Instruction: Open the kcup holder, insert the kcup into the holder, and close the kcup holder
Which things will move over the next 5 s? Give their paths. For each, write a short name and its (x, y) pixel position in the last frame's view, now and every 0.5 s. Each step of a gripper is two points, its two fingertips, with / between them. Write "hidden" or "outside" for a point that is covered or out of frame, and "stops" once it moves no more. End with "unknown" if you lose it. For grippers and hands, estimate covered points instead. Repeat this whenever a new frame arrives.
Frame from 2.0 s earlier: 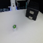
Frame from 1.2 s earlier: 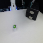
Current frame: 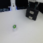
black k-cup holder drawer with silver handle: (32, 11) (32, 11) (32, 11) (32, 11) (32, 11) (32, 12) (32, 13) (32, 14) (31, 15) (31, 16) (31, 16)
robot gripper: (29, 7)/(35, 9) (30, 10)/(35, 12) (29, 12)/(35, 14) (29, 13)/(35, 15) (30, 12)/(34, 14) (29, 13)/(34, 15) (29, 15)/(33, 17) (28, 17)/(33, 19) (28, 19)/(33, 20) (27, 19)/(32, 21) (27, 20)/(32, 21)

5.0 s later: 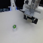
white k-cup with green lid: (15, 28) (15, 28) (15, 28) (15, 28) (15, 28) (15, 28) (15, 28) hidden (15, 28) (16, 26) (17, 23)
robot gripper: (27, 20)/(32, 21) (27, 20)/(32, 21) (25, 21)/(32, 25) (22, 21)/(28, 27) (20, 21)/(24, 29) (18, 21)/(20, 29) (17, 23)/(18, 30) (15, 25)/(15, 32) (14, 26)/(14, 30) (15, 24)/(15, 28) (16, 22)/(17, 26)

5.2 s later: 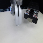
white k-cup with green lid: (17, 22) (21, 16) (26, 10) (30, 9) (32, 9) (33, 9) (33, 10) (32, 11) (32, 11) (32, 10) (32, 11)
robot gripper: (16, 21)/(17, 25) (21, 14)/(22, 18) (26, 8)/(28, 12) (29, 8)/(32, 10) (31, 7)/(34, 9) (32, 8)/(35, 10) (31, 9)/(35, 10) (31, 10)/(34, 11) (31, 9)/(34, 11) (31, 9)/(34, 10) (30, 10)/(34, 11)

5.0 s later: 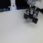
white k-cup with green lid: (32, 11) (32, 12) (31, 13) (31, 13) (31, 13) (31, 13) (31, 13) hidden hidden hidden hidden
black k-cup holder drawer with silver handle: (31, 16) (31, 16) (31, 16) (31, 16) (31, 16) (31, 16) (31, 16) (31, 16) (32, 15) (32, 14) (32, 13)
robot gripper: (30, 10)/(34, 11) (30, 11)/(34, 12) (30, 12)/(34, 13) (30, 11)/(36, 13) (29, 10)/(36, 12) (27, 13)/(34, 15) (26, 17)/(33, 19) (26, 19)/(33, 22) (27, 19)/(34, 21) (28, 18)/(34, 19) (30, 16)/(35, 17)

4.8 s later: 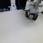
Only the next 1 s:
black k-cup holder drawer with silver handle: (32, 13) (32, 12) (32, 12)
robot gripper: (29, 17)/(35, 18) (31, 15)/(36, 15) (32, 13)/(37, 13)

